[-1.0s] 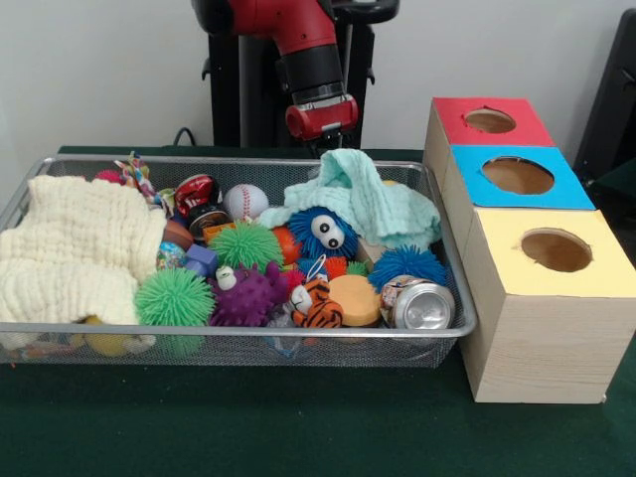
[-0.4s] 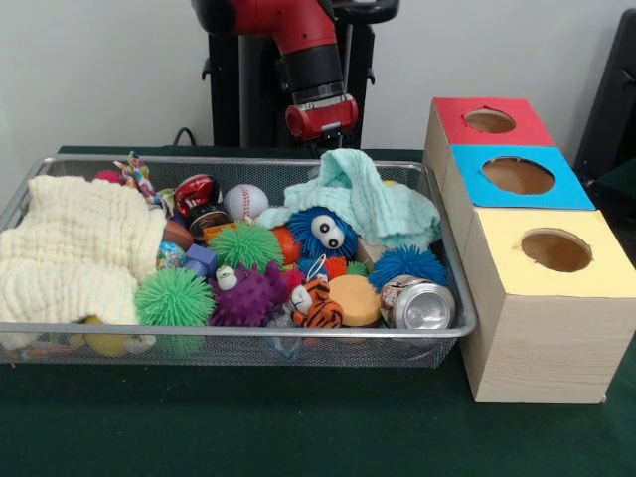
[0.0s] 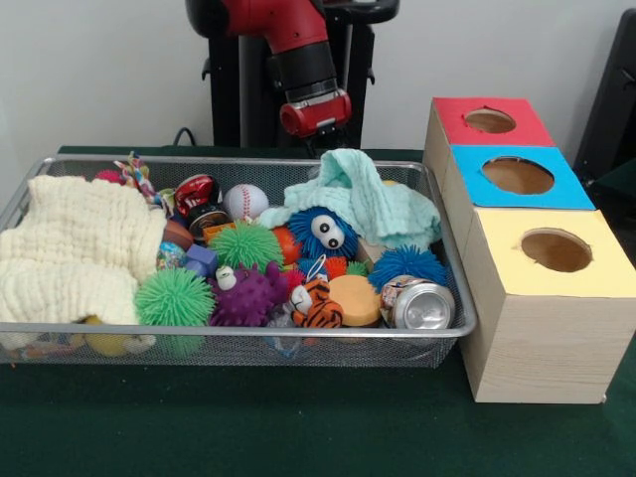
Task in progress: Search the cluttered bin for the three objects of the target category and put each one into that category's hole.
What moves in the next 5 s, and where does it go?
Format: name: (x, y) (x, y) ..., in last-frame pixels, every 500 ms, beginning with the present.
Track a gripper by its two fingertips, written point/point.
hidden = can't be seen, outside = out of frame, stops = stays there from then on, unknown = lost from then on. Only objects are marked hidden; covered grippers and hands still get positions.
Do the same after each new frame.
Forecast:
gripper: (343, 168)/(323, 176) (332, 162)/(314, 171) (332, 162)/(314, 171) (333, 162)/(314, 171) (301, 138)/(283, 148) (287, 119)/(267, 127) (291, 118)/(271, 127) (311, 126)/(291, 134) (347, 144)/(324, 151) (343, 149)/(320, 156) (334, 154)/(311, 161)

